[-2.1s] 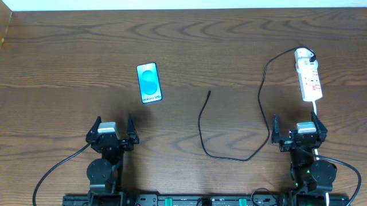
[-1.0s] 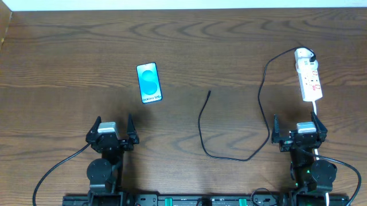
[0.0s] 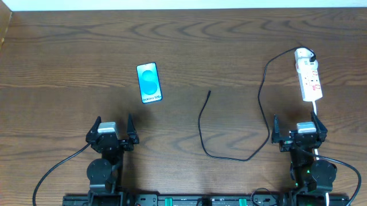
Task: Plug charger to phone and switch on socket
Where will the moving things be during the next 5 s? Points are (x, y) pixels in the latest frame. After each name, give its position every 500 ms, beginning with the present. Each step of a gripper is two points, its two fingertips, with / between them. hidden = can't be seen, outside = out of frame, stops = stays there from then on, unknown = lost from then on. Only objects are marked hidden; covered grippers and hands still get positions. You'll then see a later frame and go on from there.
robot's left gripper: (100, 118)/(129, 117) (100, 118)/(129, 117) (100, 118)/(129, 117) (100, 118)/(129, 117) (100, 118)/(129, 117) (100, 118)/(129, 117) (100, 118)/(129, 117) (100, 118)/(129, 117) (100, 120)/(129, 119) (85, 103)/(119, 102) (90, 72)/(122, 68)

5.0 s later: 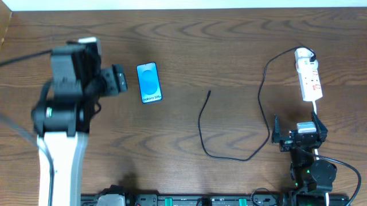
robot's left gripper: (90, 72)/(122, 68) (111, 71)/(138, 68) (114, 77)/(142, 72) (126, 72)/(153, 66) (141, 79)/(166, 76) (138, 79)/(163, 75) (136, 81)/(161, 78) (136, 83)/(160, 79) (136, 83)/(160, 79) (136, 85)/(160, 82) (138, 86)/(162, 81)

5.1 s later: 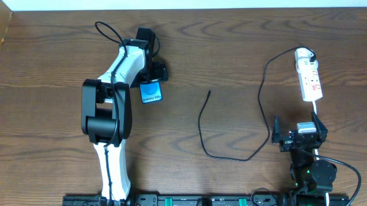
blue-screen smartphone: (149, 83) (149, 83) (149, 83) (150, 83) (150, 83) (150, 83) (149, 79) (149, 74) (163, 73) (188, 71) (196, 69)
robot's left gripper: (138, 86)/(162, 81) (139, 86)/(162, 81) (139, 86)/(162, 82) (141, 86)/(160, 82) (142, 85)/(159, 82) (142, 85)/(159, 82) (142, 85)/(159, 82) (140, 75)/(158, 72) (157, 75)/(174, 69) (186, 79)/(196, 60) (195, 79)/(200, 55)

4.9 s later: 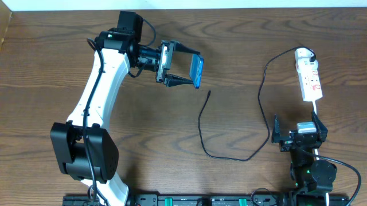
blue-screen smartphone: (196, 70) (195, 68) (194, 66) (194, 66) (194, 66) (187, 67) (165, 70) (157, 70) (150, 71) stops
robot's left gripper: (195, 79)/(200, 55) (193, 78)/(197, 53) (193, 78)/(197, 53) (193, 78)/(197, 53) (193, 78)/(197, 53) (186, 77)/(192, 55) (156, 78)/(164, 59) (144, 77)/(153, 59) stops
robot's right gripper: (276, 116)/(310, 112) (276, 116)/(310, 112) (276, 116)/(310, 112) (276, 116)/(310, 112) (276, 116)/(310, 112) (276, 116)/(310, 112) (276, 116)/(310, 112) (277, 115)/(311, 112) (281, 110)/(318, 107) (273, 92)/(307, 81) (240, 51)/(251, 35)

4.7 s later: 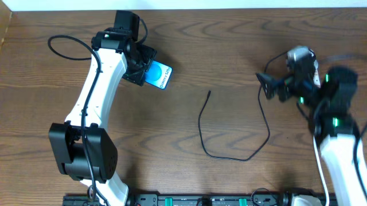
blue-screen smartphone: (150, 71) (150, 71) (150, 71) (155, 70) (157, 69) (168, 68) (174, 70) (188, 60) (202, 51) (216, 41) (198, 34)
robot's left gripper: (143, 78)/(152, 60) (143, 78)/(152, 60) (144, 78)/(151, 59) (152, 79)/(156, 59) (154, 78)/(158, 58) (165, 78)/(169, 58) (171, 80)/(176, 60) (172, 76)/(176, 58) (180, 71)/(190, 45) (184, 51)/(193, 24) (182, 46)/(190, 19)
robot's right gripper: (258, 74)/(284, 58) (224, 53)/(225, 39) (207, 54)/(209, 50) (179, 69)/(182, 65) (174, 72)/(179, 71) (170, 74)/(175, 73) (172, 71)/(175, 72) (174, 74)/(174, 74) (208, 56)/(208, 56) (218, 39)/(218, 39) (198, 37)/(198, 37)

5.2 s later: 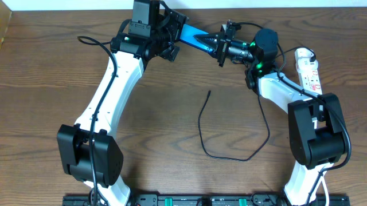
blue-screen smartphone: (193, 36) (192, 35) (192, 35) (188, 33) (186, 31) (185, 30) (182, 32) (180, 32) (178, 32) (173, 31) (159, 27)
robot's left gripper: (179, 45)/(188, 18) (178, 43)/(189, 19) (172, 37)/(180, 11) (175, 37)/(184, 12) (174, 37)/(184, 12) (175, 32)/(181, 16) (176, 27)/(179, 20) (176, 22)/(176, 20) (175, 23)/(175, 22) (174, 22)/(174, 21) (148, 19)/(148, 18)
robot's right gripper: (195, 38)/(195, 38) (195, 37)/(195, 37) (195, 37)/(195, 37) (192, 33)/(192, 33) (188, 30)/(188, 30) (186, 31)/(186, 31) (184, 33)/(184, 33) (181, 33)/(181, 33) (180, 32)/(178, 39) (181, 23)/(175, 48) (193, 27)/(193, 49)

